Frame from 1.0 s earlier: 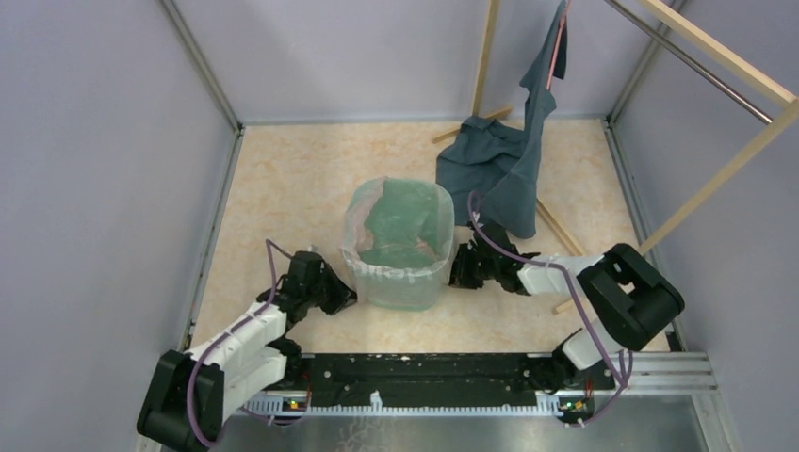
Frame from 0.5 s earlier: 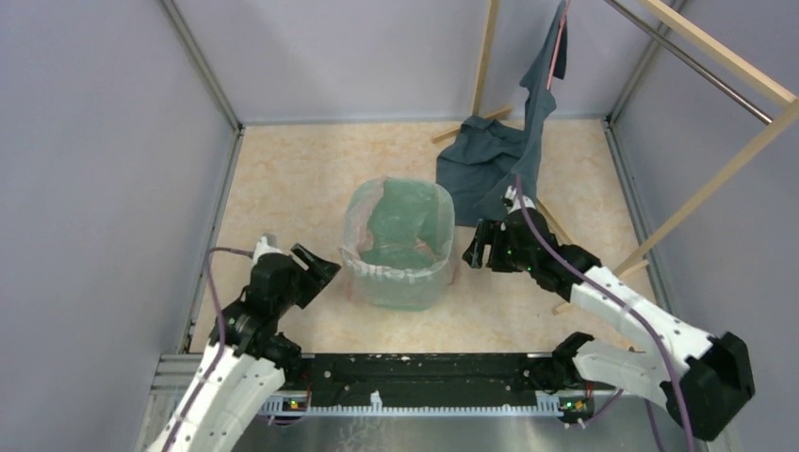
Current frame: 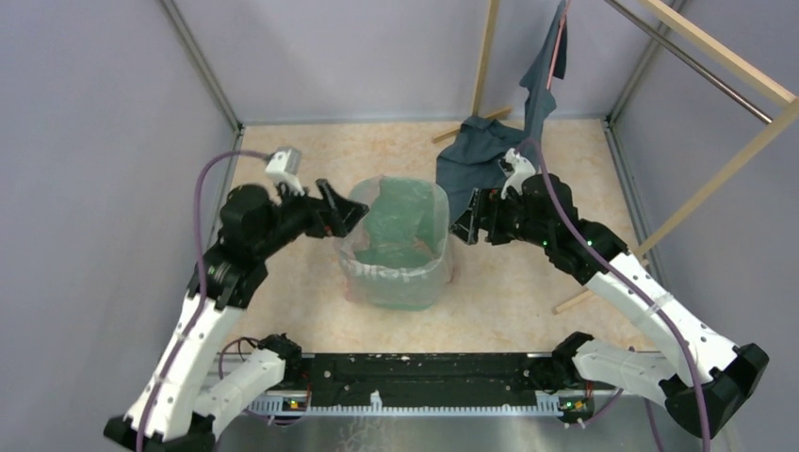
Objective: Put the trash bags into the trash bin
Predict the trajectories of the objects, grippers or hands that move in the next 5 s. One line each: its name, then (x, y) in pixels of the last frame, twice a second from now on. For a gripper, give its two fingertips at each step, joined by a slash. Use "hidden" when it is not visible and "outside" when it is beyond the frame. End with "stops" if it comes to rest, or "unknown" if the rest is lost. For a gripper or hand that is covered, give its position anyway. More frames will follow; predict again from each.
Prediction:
robot's left gripper: (336, 205)/(366, 207) (338, 213)/(352, 214) (340, 210)/(340, 210) (322, 227)/(339, 224) (323, 228)/(338, 225) (318, 223)/(344, 216) (303, 211)/(337, 206) (305, 223)/(338, 221) (299, 227)/(332, 226) (296, 231)/(329, 230) (317, 230)/(348, 229)
robot's right gripper: (450, 227)/(478, 224) (453, 220)/(485, 216) (429, 207)/(461, 198) (426, 209)/(461, 198) (455, 206)/(456, 205) (465, 205)/(479, 201) (427, 197)/(447, 188) (413, 257)/(413, 256) (400, 271)/(400, 271) (397, 271)/(407, 266) (393, 248)/(416, 236)

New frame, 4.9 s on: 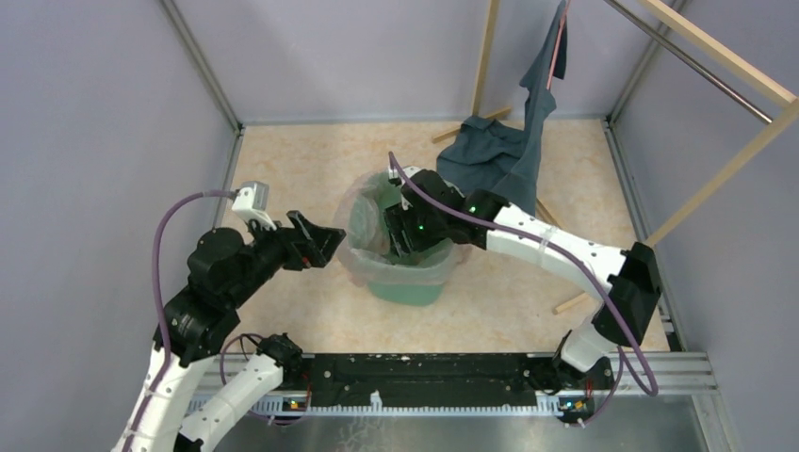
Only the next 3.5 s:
green trash bin: (406, 238) (406, 238) (406, 238) (378, 200) (343, 151) (326, 128) stops
translucent pink trash bag: (402, 230) (404, 229) (404, 228) (377, 191) (342, 144) (324, 121) stops
robot's left gripper: (312, 231)/(343, 230) (340, 229)/(368, 227) (353, 222)/(361, 222) (348, 214)/(348, 214) (290, 142)/(290, 142) (265, 129)/(289, 117) (242, 111)/(283, 107) (245, 142)/(291, 169)
robot's right gripper: (393, 250)/(414, 239) (441, 214)/(473, 195) (462, 220)/(496, 200) (471, 215)/(509, 197) (480, 208)/(522, 192) (513, 208)/(557, 195) (548, 194)/(592, 182) (547, 189)/(590, 175)

